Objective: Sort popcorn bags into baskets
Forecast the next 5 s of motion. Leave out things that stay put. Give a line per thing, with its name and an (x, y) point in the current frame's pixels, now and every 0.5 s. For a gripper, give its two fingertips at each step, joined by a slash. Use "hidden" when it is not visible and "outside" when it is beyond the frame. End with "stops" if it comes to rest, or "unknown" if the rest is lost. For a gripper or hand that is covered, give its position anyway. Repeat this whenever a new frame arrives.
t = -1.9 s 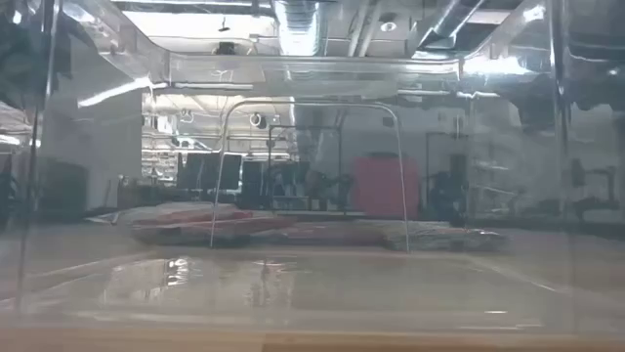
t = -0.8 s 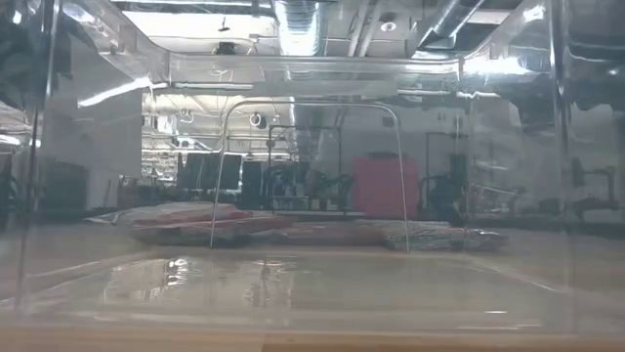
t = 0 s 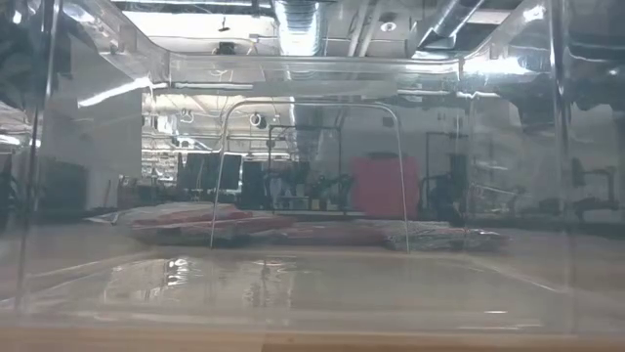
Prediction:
red popcorn bag: (181, 216) (181, 216) (181, 216) (181, 216) (181, 216) (181, 216) (181, 216) (181, 216) (183, 217) (189, 212) (224, 142)
robot's left gripper: (135, 105)/(127, 94) (167, 87)/(164, 76) (178, 43)/(175, 25) outside (215, 42)/(228, 14) (215, 122)/(227, 102) (193, 174)/(208, 159) (192, 191)/(210, 181) (182, 208)/(193, 202) (202, 207)/(202, 206) (235, 127)/(235, 127)
robot's right gripper: (527, 66)/(501, 94) (527, 66)/(501, 94) (527, 67)/(500, 92) outside/(509, 14) outside outside outside/(510, 9) outside/(505, 25) outside/(503, 33) stops

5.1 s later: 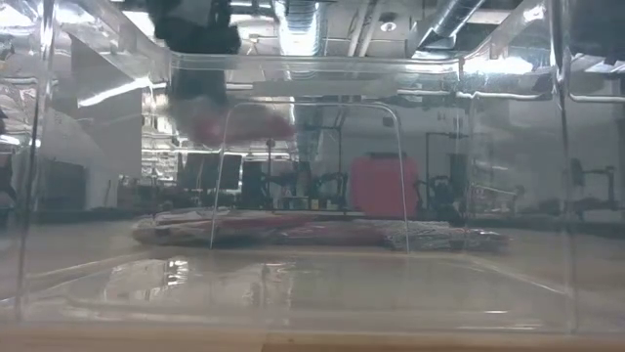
red popcorn bag: (232, 125) hidden hidden hidden (273, 61) (308, 76) (317, 264) stops
robot's left gripper: (241, 105)/(241, 105) outside outside outside (337, 23)/(337, 23) (358, 24)/(358, 21) (348, 31)/outside (291, 45)/(294, 31) (256, 144)/(264, 141) (235, 190)/(243, 193) (217, 222)/(220, 224)
robot's right gripper: (514, 2)/(502, 35) (510, 7)/(500, 39) (502, 22)/(493, 55) (497, 34)/(489, 66) (495, 41)/(488, 72) (494, 44)/(488, 75) (494, 44)/(488, 75) (494, 45)/(488, 76) (492, 53)/(487, 83) (491, 58)/(486, 87) (491, 59)/(486, 88)

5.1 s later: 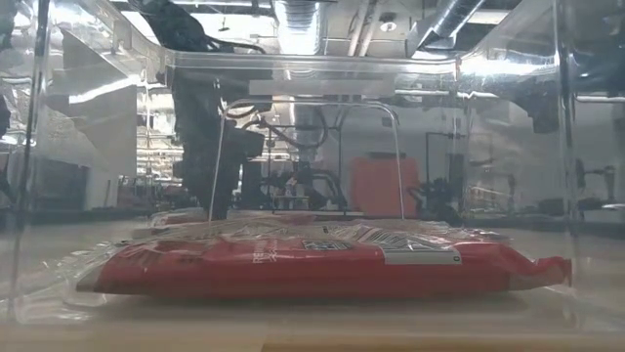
red popcorn bag: (223, 221) (215, 201) (208, 217) stops
robot's left gripper: (217, 225)/(219, 225) (223, 187)/(223, 187) (255, 102)/(255, 102) (235, 158)/(242, 156) (222, 201)/(240, 204) (200, 226)/(201, 226) (226, 184)/(226, 184) (265, 114)/(265, 114) (231, 137)/(240, 136) (216, 196)/(236, 195) (206, 233)/(223, 234)
robot's right gripper: (491, 58)/(486, 88) (491, 59)/(486, 89) (491, 59)/(486, 89) (490, 67)/(486, 96) (489, 69)/(486, 97) (489, 68)/(486, 98) (490, 67)/(486, 97) (490, 67)/(486, 97) (489, 79)/(487, 107) stops

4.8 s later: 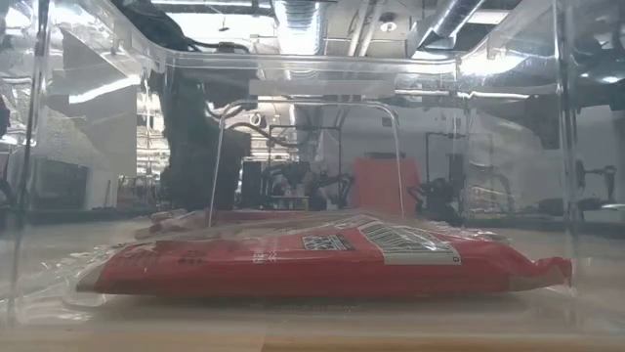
red popcorn bag: (317, 264) (317, 264) (301, 266) (301, 266) (301, 266) (301, 266) (301, 266) (301, 266) (311, 230) (317, 205) (312, 250)
red popcorn bag: (210, 221) (210, 221) (217, 209) hidden hidden hidden (312, 8) (333, 20) (332, 46) (328, 82) (275, 185)
clear plastic bin: (303, 171) (303, 171) (292, 170) (292, 170) (292, 170) (292, 170) (292, 170) (292, 170) (300, 136) (303, 112) (298, 159)
robot's left gripper: (206, 223)/(225, 224) (212, 232)/(214, 232) (235, 202)/(235, 202) (280, 110)/(280, 110) outside outside (335, 15)/(335, 15) (349, 50)/(349, 50) (332, 96)/(332, 96) (329, 100)/(333, 93) (310, 91)/(331, 47)

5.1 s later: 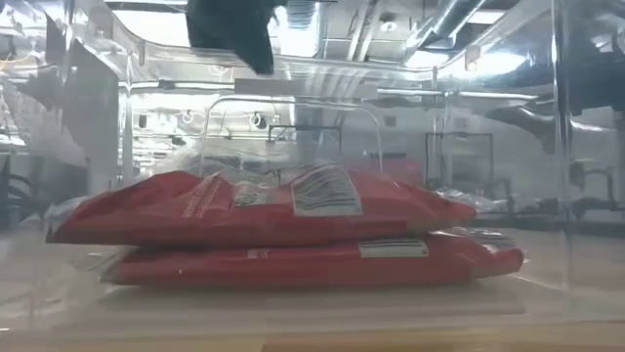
red popcorn bag: (311, 261) (311, 261) (311, 261) (311, 261) (311, 261) (311, 261) (311, 261) (311, 261) (311, 261) (302, 262) (290, 261)
red popcorn bag: (262, 208) (262, 208) (262, 208) (262, 208) (262, 208) (262, 208) (262, 208) (262, 208) (262, 208) (254, 209) (244, 215)
red popcorn bag: hidden hidden hidden hidden hidden hidden (254, 125) hidden hidden hidden (246, 113)
clear plastic bin: (297, 170) (297, 170) (297, 170) (297, 170) (297, 170) (297, 170) (297, 170) (297, 170) (297, 170) (291, 169) (283, 167)
robot's left gripper: (310, 72)/(328, 24) (254, 26)/outside (240, 129)/(252, 117) (253, 188)/(270, 177) (242, 239)/(257, 235) (249, 230)/(249, 230) (261, 148)/(261, 148) (291, 28)/(291, 28) outside (305, 14)/(305, 14) (310, 62)/(310, 59)

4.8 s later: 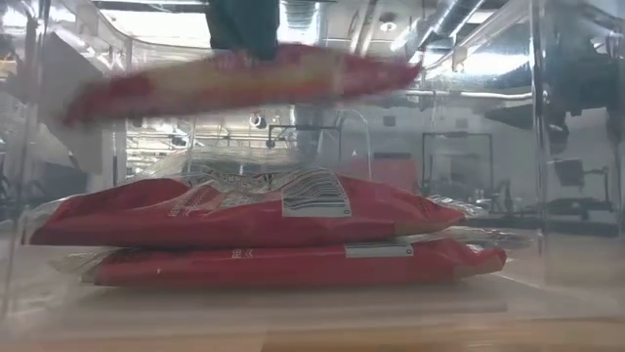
red popcorn bag: (246, 210) (241, 222) (239, 227) stops
red popcorn bag: (244, 83) (250, 158) (252, 188) stops
red popcorn bag: hidden hidden hidden hidden hidden hidden hidden hidden (210, 70) (235, 29) (254, 4)
robot's left gripper: (305, 57)/(305, 57) (315, 80)/(317, 66) (335, 11)/outside (267, 91)/(272, 87) (209, 159)/(210, 158) (208, 204)/(204, 210) (199, 215)/(197, 221) (187, 202)/(187, 202) (217, 104)/(217, 104) outside outside
robot's right gripper: (488, 90)/(488, 118) (488, 90)/(488, 118) (488, 90)/(488, 118) (488, 90)/(488, 117) (488, 91)/(488, 117) (487, 101)/(495, 124) stops

